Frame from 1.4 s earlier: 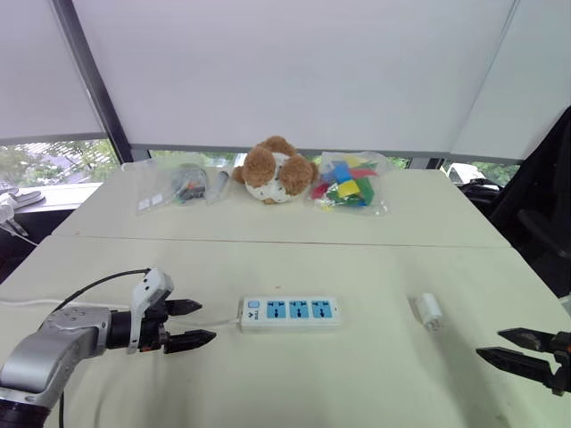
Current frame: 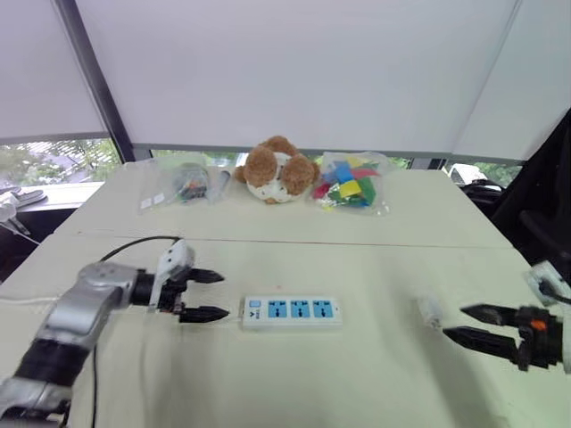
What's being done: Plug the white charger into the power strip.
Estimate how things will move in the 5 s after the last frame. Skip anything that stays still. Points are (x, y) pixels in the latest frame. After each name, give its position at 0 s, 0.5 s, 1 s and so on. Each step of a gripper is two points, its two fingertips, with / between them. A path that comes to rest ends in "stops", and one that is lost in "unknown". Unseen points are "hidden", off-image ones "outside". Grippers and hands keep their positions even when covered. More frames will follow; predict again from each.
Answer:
white charger: (429, 311) (434, 314) (437, 315) (437, 315) (436, 313) (436, 312) (438, 313) (410, 284) (359, 258) (341, 288) (339, 303)
white and blue power strip: (291, 313) (294, 312) (296, 312) (297, 314) (306, 321) (308, 324) (309, 326) (310, 325) (313, 321) (305, 319) (303, 319)
left gripper: (230, 313)/(225, 279) (251, 324)/(253, 286) (259, 331)/(261, 296) (260, 333)/(260, 299) (268, 342)/(266, 306) (271, 347)/(267, 310) (271, 350)/(268, 312) (272, 347)/(269, 309) (273, 336)/(274, 300) (264, 331)/(269, 296) (262, 332)/(267, 297)
right gripper: (442, 331)/(459, 309) (433, 352)/(447, 326) (434, 363)/(451, 336) (452, 314)/(479, 298) (442, 279)/(456, 272) (434, 286)/(443, 280) (428, 302)/(436, 294) (399, 281)/(409, 270) (351, 258)/(362, 246) (333, 290)/(343, 276) (332, 306)/(340, 292)

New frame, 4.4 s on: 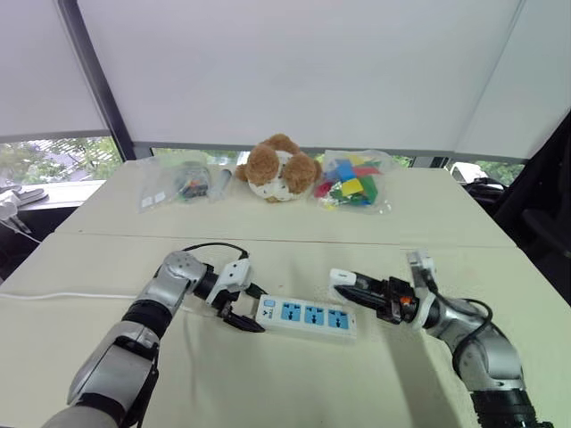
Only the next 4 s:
white charger: (342, 284) (339, 303) (337, 304) (335, 304) (336, 307) (336, 309) (336, 311) (338, 308) (336, 305)
right gripper: (334, 286)/(344, 272) (332, 306)/(340, 292) (330, 307)/(338, 292) (328, 308)/(336, 292) (329, 311)/(336, 296) (329, 314)/(336, 299) (329, 317)/(336, 301) (360, 330)/(365, 301) (393, 350)/(397, 313)

